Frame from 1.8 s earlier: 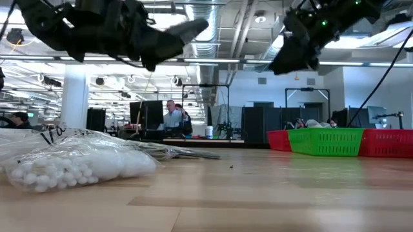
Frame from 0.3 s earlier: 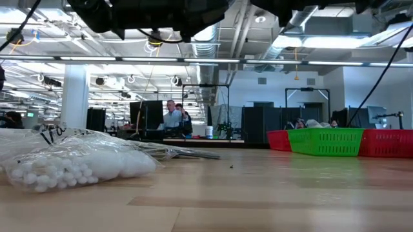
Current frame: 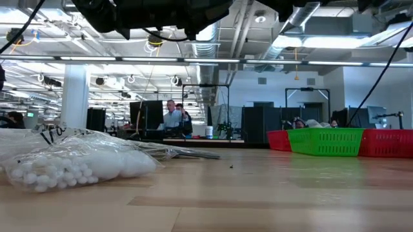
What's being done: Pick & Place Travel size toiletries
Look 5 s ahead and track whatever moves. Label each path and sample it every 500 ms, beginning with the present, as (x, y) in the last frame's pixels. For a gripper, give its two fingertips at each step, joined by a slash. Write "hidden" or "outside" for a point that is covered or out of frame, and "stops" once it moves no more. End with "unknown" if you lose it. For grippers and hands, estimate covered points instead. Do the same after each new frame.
grey toiletry tube: hidden hidden hidden hidden hidden hidden hidden hidden (271, 50) (301, 77) (324, 94)
robot's left gripper: (228, 9)/outside (229, 5)/outside (229, 4)/outside (229, 4)/outside (229, 4)/outside (229, 6)/outside (227, 14)/(226, 2) (226, 25)/(225, 14) (224, 37)/(224, 27) stops
robot's right gripper: outside outside/(243, 0) outside outside outside outside outside (230, 8)/(230, 18) (259, 49)/(261, 55) (285, 82)/(289, 85) (309, 101)/(316, 102)

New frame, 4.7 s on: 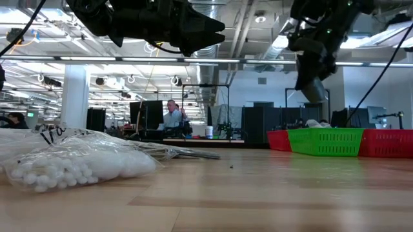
grey toiletry tube: (312, 88) (332, 99) (352, 109) (364, 112) hidden hidden hidden hidden hidden hidden hidden
robot's left gripper: (224, 37)/(224, 28) (224, 38)/(224, 28) (224, 38)/(224, 28) (224, 38)/(224, 28) (224, 38)/(224, 28) (224, 38)/(224, 28) (220, 56)/(219, 47) (190, 104)/(188, 96) (156, 130)/(155, 121) (143, 134)/(142, 125) (124, 149)/(123, 142)
robot's right gripper: (298, 91)/(303, 93) (319, 111)/(327, 111) (339, 119)/(348, 117) (352, 121)/(362, 118) (352, 121)/(364, 118) (353, 121)/(361, 119) (321, 116)/(327, 116) (294, 102)/(298, 105) (286, 95)/(289, 98) stops

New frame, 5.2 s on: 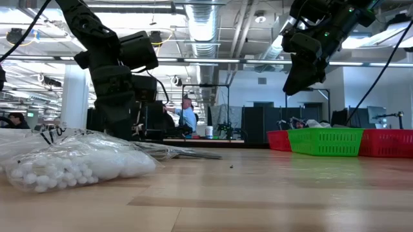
dark toiletry in clear wrapper: (168, 150) (168, 150) (171, 148) (177, 142) (186, 113) (196, 80) (203, 61) (209, 51) (220, 57) (227, 61) (228, 63)
slim clear-wrapped toiletry: (176, 152) (176, 152) (178, 152) (182, 152) (184, 152) stops
robot's left gripper: (130, 148)/(129, 140) (139, 144)/(138, 135) (138, 151)/(137, 142) (141, 144)/(141, 144) (152, 112)/(152, 112) (167, 86)/(167, 86) (178, 75)/(178, 75) (185, 67)/(185, 67) (201, 72)/(201, 72) (206, 76)/(206, 75) (206, 77)/(206, 76)
robot's right gripper: (285, 92)/(287, 95) (285, 92)/(287, 96) (285, 93)/(287, 96) (285, 93)/(287, 96) (284, 93)/(287, 96) (265, 72)/(267, 77) (252, 43)/(252, 51) (250, 34)/(250, 43) (245, 36)/(245, 45) (230, 54)/(231, 59) (232, 57)/(232, 57)

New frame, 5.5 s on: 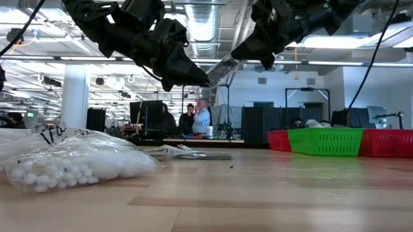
dark toiletry in clear wrapper: (229, 64) (242, 71) (267, 82) (283, 100) (290, 113) (289, 122) (288, 126) (292, 128) (299, 130) stops
robot's left gripper: (205, 81)/(206, 78) (201, 89)/(202, 85) (201, 88)/(202, 84) (201, 88)/(202, 83) (201, 87)/(202, 83) (201, 87)/(202, 83) (201, 87)/(202, 83) (201, 87)/(202, 83) (199, 91)/(199, 87) (179, 114)/(177, 112) (183, 113)/(180, 115)
robot's right gripper: (232, 57)/(232, 57) (244, 54)/(244, 54) (270, 77)/(270, 77) (285, 91)/(285, 91) (293, 103)/(293, 103) (284, 119)/(284, 119) (285, 124)/(286, 125) (283, 118)/(286, 119) (276, 116)/(278, 117) (261, 92)/(263, 93) (259, 81)/(259, 83)

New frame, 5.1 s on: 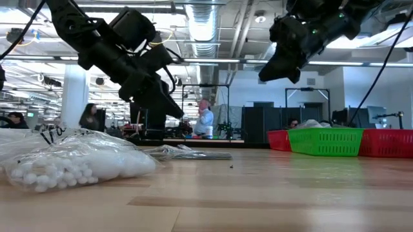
slim clear-wrapped toiletry: (187, 151) (187, 151) (187, 151) (187, 151) (191, 152) (195, 152) (198, 132) (203, 94) (209, 56) (215, 35) (221, 17)
robot's left gripper: (183, 115)/(180, 117) (188, 134)/(184, 138) (188, 135)/(183, 139) (188, 134)/(182, 137) (194, 151)/(188, 154) (187, 159)/(185, 160) (193, 128)/(191, 129) (199, 95)/(198, 94) (208, 54)/(208, 53) (213, 35)/(212, 33) (218, 17)/(218, 15)
robot's right gripper: (259, 77)/(260, 80) (272, 46)/(271, 50) (276, 43)/(275, 48) (276, 44)/(275, 48) (276, 44)/(275, 48) (276, 44)/(275, 48) (276, 44)/(275, 48) (273, 42)/(272, 46) (250, 35)/(249, 39) (242, 22)/(240, 30) (240, 7)/(237, 20)

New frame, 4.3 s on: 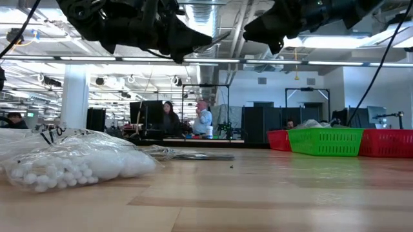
slim clear-wrapped toiletry: (213, 42) (218, 24) (226, 14) (238, 17) (239, 18) (240, 22) (258, 43) (280, 68) (302, 94) (321, 117) (319, 126)
robot's left gripper: (211, 43)/(211, 41) (215, 19)/(214, 17) (224, 16)/(223, 13) (239, 16)/(240, 14) (239, 18)/(239, 15) (239, 24)/(240, 20) (237, 31)/(238, 26) (201, 51)/(199, 44) (187, 73)/(185, 66) (186, 75)/(183, 68) (184, 79)/(181, 72)
robot's right gripper: (245, 30)/(243, 36) (241, 12)/(238, 24) (240, 5)/(236, 18) (239, 6)/(237, 16) (238, 11)/(238, 13) (239, 14)/(238, 17) (240, 23)/(239, 25) (264, 47)/(264, 49) (301, 93)/(302, 94) (316, 114)/(317, 115) (313, 126)/(315, 126)

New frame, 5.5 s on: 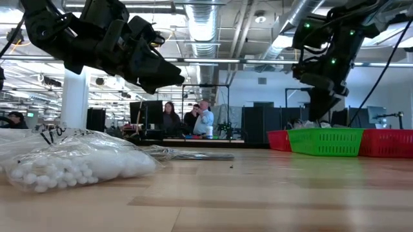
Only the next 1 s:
robot's left gripper: (184, 80)/(180, 73) (184, 81)/(180, 74) (180, 90)/(176, 84)
robot's right gripper: (311, 122)/(313, 122) (309, 122)/(315, 122) (288, 111)/(294, 112)

